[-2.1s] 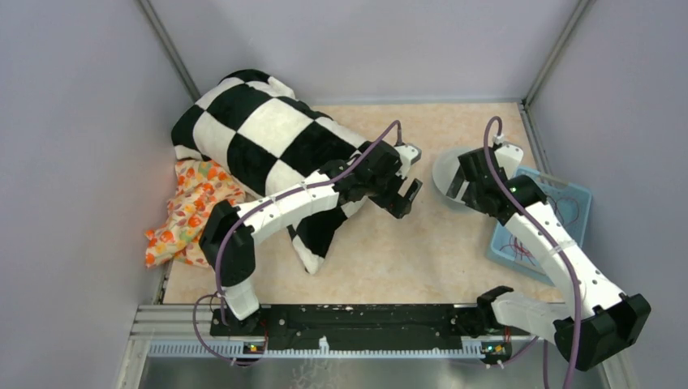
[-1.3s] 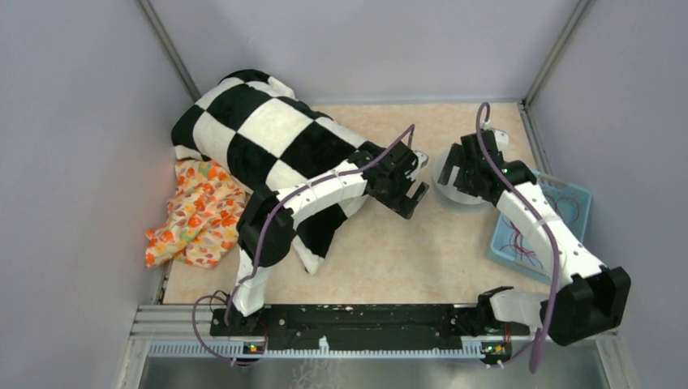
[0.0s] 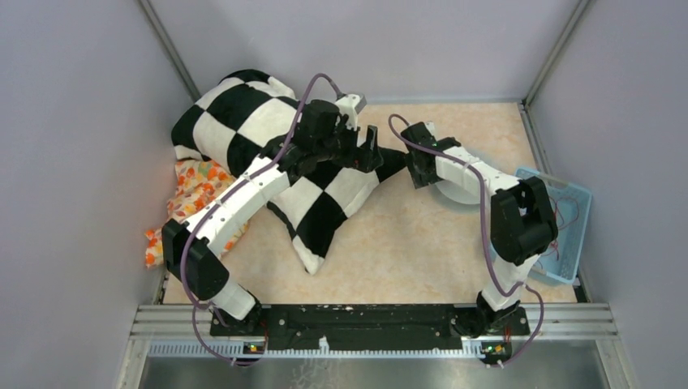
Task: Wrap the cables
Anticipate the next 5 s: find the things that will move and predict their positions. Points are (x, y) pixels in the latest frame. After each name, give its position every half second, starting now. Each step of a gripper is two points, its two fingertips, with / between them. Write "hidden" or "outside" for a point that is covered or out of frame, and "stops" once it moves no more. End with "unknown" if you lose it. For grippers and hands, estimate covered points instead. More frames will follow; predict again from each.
grey cable spool: (466, 179) (469, 179) (471, 175) (464, 167) (433, 166) (418, 175) (412, 177) (410, 177) (412, 182) stops
robot's left gripper: (355, 152)/(382, 161) (363, 157)/(388, 165) (367, 161)/(390, 169) (368, 161)/(391, 169) (376, 171)/(398, 177) (384, 181)/(407, 196) (393, 175)/(409, 192) (390, 168)/(404, 182) (396, 177)/(396, 177) (398, 169)/(398, 169) (401, 163)/(406, 173)
robot's right gripper: (428, 182)/(458, 172) (442, 192)/(466, 177) (451, 191)/(460, 184) (466, 171)/(466, 171) (436, 168)/(436, 168) (428, 182)/(429, 182) (422, 184)/(428, 188) (420, 174)/(447, 193) (490, 165)/(521, 188) (527, 191)/(551, 218) (517, 205)/(531, 225)

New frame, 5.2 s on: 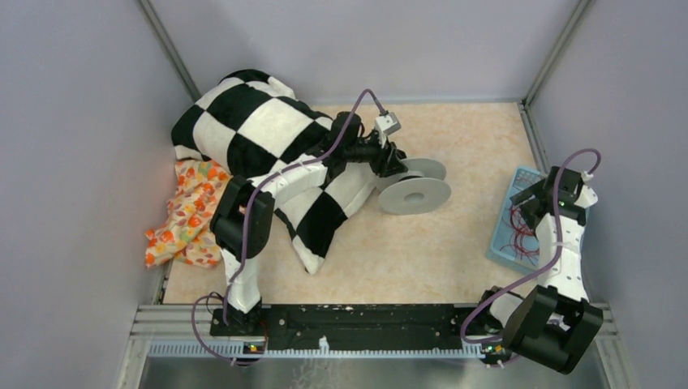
thin red cable: (534, 220) (534, 220) (534, 220) (534, 220) (534, 218) (563, 174) (547, 137) (472, 148) (442, 175) (440, 187) (438, 192)
robot's left gripper: (402, 159)/(408, 169) (398, 127)/(409, 141) (378, 99)/(395, 108) (374, 101)/(391, 110) (375, 103)/(392, 113) (370, 102)/(383, 109) (353, 105)/(366, 110) (354, 108)/(365, 113) (362, 108)/(371, 114) (387, 146)/(398, 160) (390, 142)/(400, 158)
robot's right gripper: (518, 206)/(535, 230) (539, 205)/(558, 231) (519, 222)/(534, 240) (525, 226)/(532, 235) (533, 231)/(533, 231) (598, 132)/(598, 132) (582, 89)/(582, 89) (499, 94)/(499, 94) (444, 151)/(444, 151) (445, 167)/(445, 167) (441, 165)/(442, 165)

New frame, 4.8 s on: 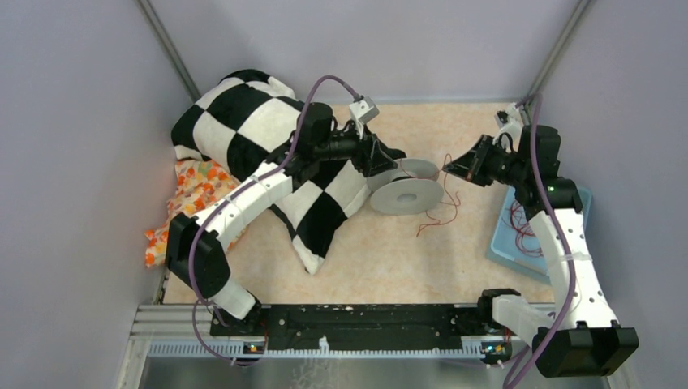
robot's right gripper: (444, 167)/(444, 167) (437, 167)/(437, 167) (436, 168)/(436, 168) (433, 163)/(433, 163) (429, 164)/(429, 164) (428, 162)/(428, 162) (430, 158)/(430, 158) (429, 159)/(429, 159) (429, 161)/(429, 161) stops

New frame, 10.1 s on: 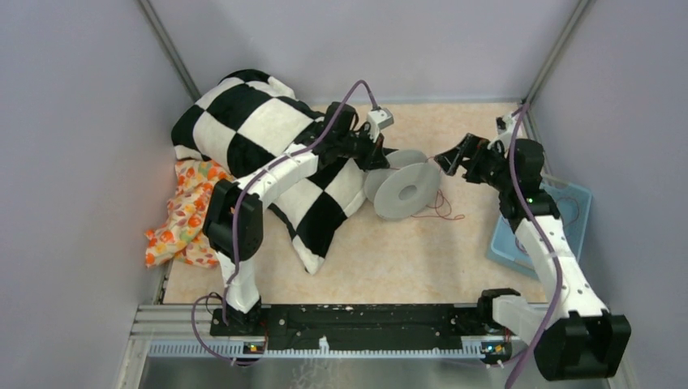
grey cable spool: (403, 184) (397, 151) (396, 132) (399, 130) (398, 129) (390, 116) (384, 110) (394, 117) (421, 151) (425, 187) (405, 191)
thin red cable: (431, 193) (421, 177) (415, 161) (416, 160) (416, 161) (399, 168) (390, 166) (403, 145) (436, 135) (451, 147) (445, 158)
robot's left gripper: (389, 165)/(389, 165) (375, 135)/(375, 135) (371, 120)/(371, 120) (373, 120)/(373, 120) (373, 120)/(373, 120) (365, 108)/(365, 108) (360, 104)/(360, 104) (374, 109)/(374, 109) (418, 144)/(418, 144) (411, 172)/(411, 172) (387, 173)/(387, 173)
robot's right gripper: (436, 157)/(460, 162) (440, 191)/(464, 200) (438, 198)/(458, 212) (432, 186)/(443, 198) (429, 185)/(430, 185) (410, 191)/(410, 192) (389, 218)/(389, 218) (409, 140)/(409, 140) (488, 67)/(488, 67) (515, 93)/(515, 93) (506, 127)/(507, 127)

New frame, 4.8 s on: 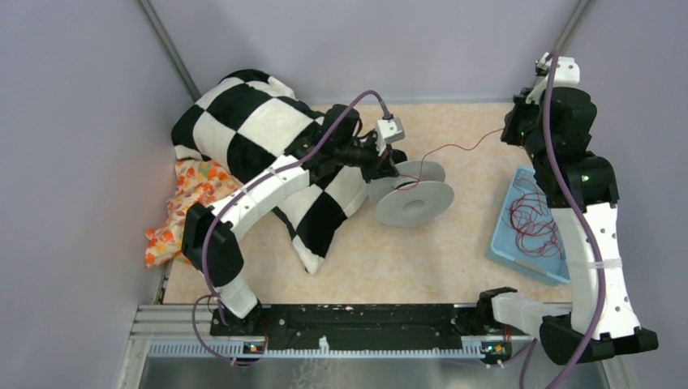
grey cable spool: (411, 193) (397, 187) (383, 176) (378, 162) (376, 119) (368, 98) (385, 124) (401, 157) (404, 179) (393, 166) (390, 150)
thin red cable: (443, 155) (448, 162) (445, 164) (439, 162) (432, 155) (407, 159) (382, 154) (394, 143) (418, 153) (424, 154) (415, 158)
robot's left gripper: (398, 173)/(398, 173) (380, 175)/(380, 175) (366, 154)/(366, 154) (352, 143)/(352, 143) (348, 108)/(348, 108) (339, 97)/(339, 97) (366, 123)/(366, 123) (382, 142)/(382, 142) (385, 162)/(385, 162) (371, 154)/(371, 154) (365, 133)/(365, 133)
robot's right gripper: (508, 115)/(508, 115) (508, 137)/(508, 137) (499, 171)/(499, 171) (500, 181)/(500, 181) (463, 203)/(463, 203) (414, 216)/(414, 216) (371, 185)/(371, 185) (383, 136)/(383, 136) (422, 143)/(422, 143) (447, 168)/(447, 168) (429, 188)/(429, 188)

